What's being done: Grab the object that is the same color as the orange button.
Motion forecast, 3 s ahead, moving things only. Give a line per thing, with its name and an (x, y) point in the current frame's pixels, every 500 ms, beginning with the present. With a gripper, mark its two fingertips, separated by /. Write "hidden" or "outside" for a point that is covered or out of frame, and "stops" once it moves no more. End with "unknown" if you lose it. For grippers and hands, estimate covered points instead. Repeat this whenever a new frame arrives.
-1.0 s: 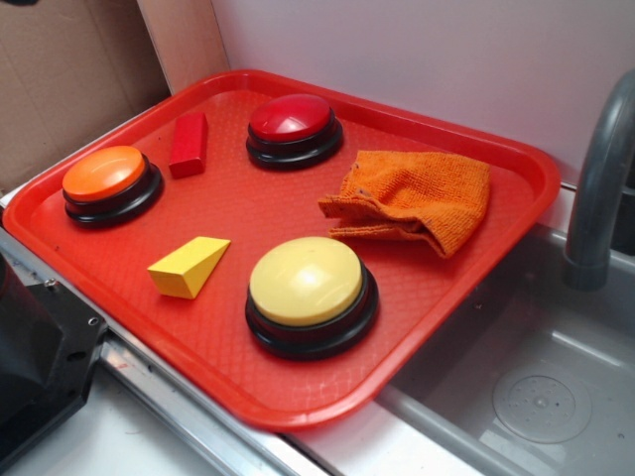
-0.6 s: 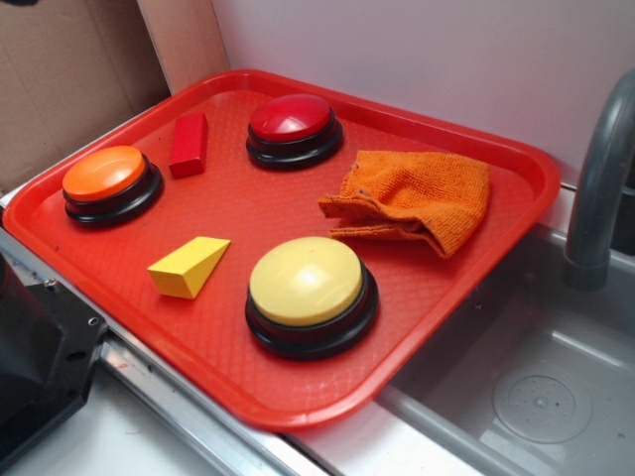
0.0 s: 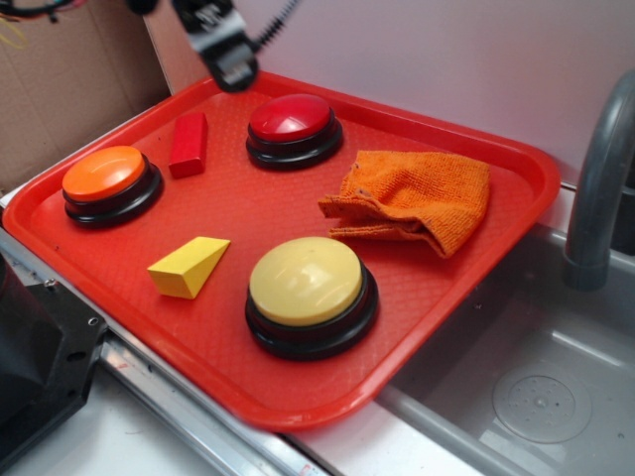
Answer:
orange cloth: (415, 198) (415, 198) (417, 199) (420, 199) (387, 186) (308, 139) (272, 66)
robot's right gripper: (219, 29)/(245, 78) (338, 136)/(357, 189) (370, 189)/(384, 237) (379, 213)/(396, 244) (349, 218)/(365, 238) (274, 143)/(289, 157) (164, 17)/(181, 27)

